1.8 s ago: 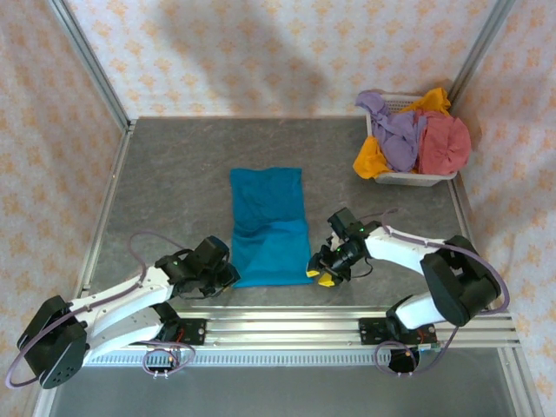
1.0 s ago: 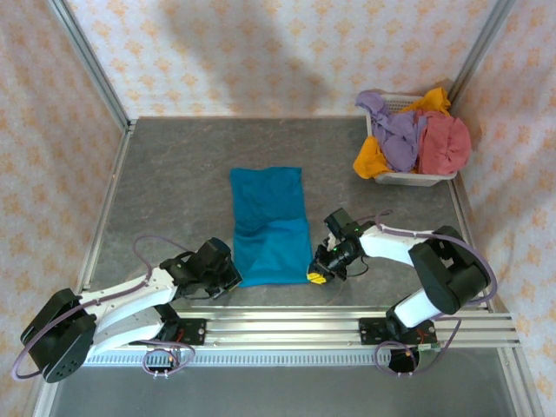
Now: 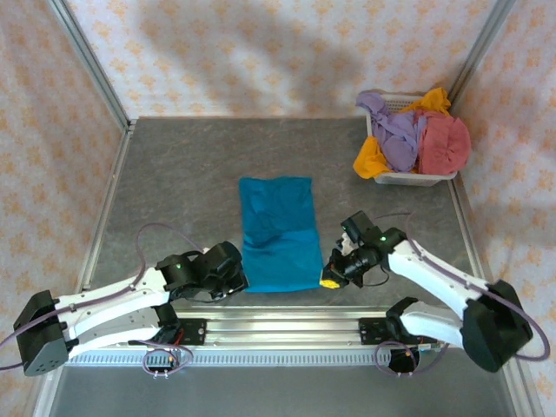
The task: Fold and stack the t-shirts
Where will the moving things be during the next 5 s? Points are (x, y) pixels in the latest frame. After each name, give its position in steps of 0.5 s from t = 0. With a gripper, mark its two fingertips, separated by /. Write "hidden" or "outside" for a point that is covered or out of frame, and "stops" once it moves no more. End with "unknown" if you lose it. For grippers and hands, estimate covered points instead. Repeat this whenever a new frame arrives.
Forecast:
teal t-shirt: (281, 235) (283, 233) (283, 224) (284, 220) (284, 210) (283, 200) (283, 199) stops
robot's left gripper: (245, 284)/(245, 284) (253, 258)/(254, 257) (245, 230)/(245, 230) (252, 207)/(253, 207) (243, 196)/(243, 196) (240, 189)/(241, 188) (233, 170)/(244, 163) (250, 183)/(260, 176) (246, 169)/(257, 162) (258, 170)/(288, 166) (258, 201)/(287, 205)
robot's right gripper: (323, 283)/(323, 283) (325, 264)/(325, 264) (322, 233)/(322, 233) (321, 213)/(321, 213) (314, 183)/(314, 183) (306, 168)/(306, 168) (310, 166)/(323, 174) (299, 177)/(311, 188) (303, 190)/(316, 201) (322, 174)/(337, 185) (336, 178)/(361, 193)

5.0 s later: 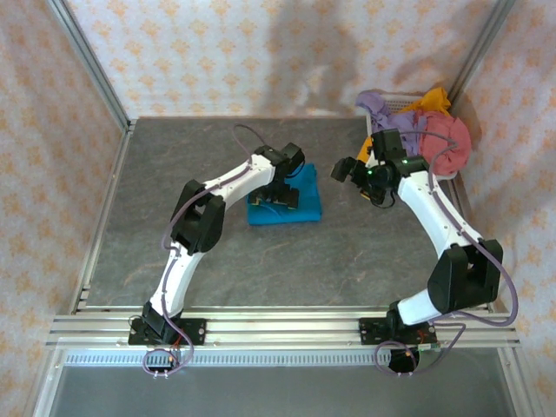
teal t-shirt: (282, 195) (259, 192) (250, 189) (233, 182) (214, 174) (194, 169) (172, 165) (159, 163) stops
robot's left gripper: (258, 203)/(287, 206) (230, 197)/(258, 204) (231, 187)/(261, 188) (237, 197)/(265, 195) (208, 183)/(236, 182) (172, 178)/(200, 175) (159, 176)/(186, 172) (147, 175)/(174, 170) (143, 165)/(171, 160) (163, 138)/(195, 131) (173, 168)/(205, 164)
robot's right gripper: (336, 177)/(362, 193) (336, 178)/(362, 193) (337, 180)/(363, 195) (338, 183)/(364, 198) (337, 185)/(364, 200) (333, 182)/(359, 198) (329, 182)/(355, 197) (329, 178)/(355, 193) (329, 170)/(355, 185) (348, 168)/(378, 176) (374, 188)/(407, 191)

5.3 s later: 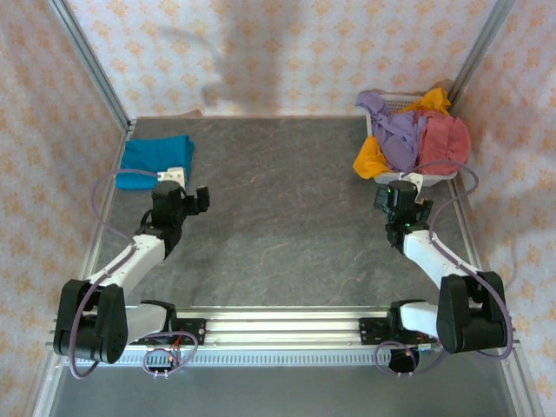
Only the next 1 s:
robot's left gripper: (169, 190)/(200, 188) (157, 202)/(189, 197) (162, 198)/(192, 193)
robot's right gripper: (389, 192)/(420, 201) (388, 192)/(418, 202) (380, 191)/(409, 200)

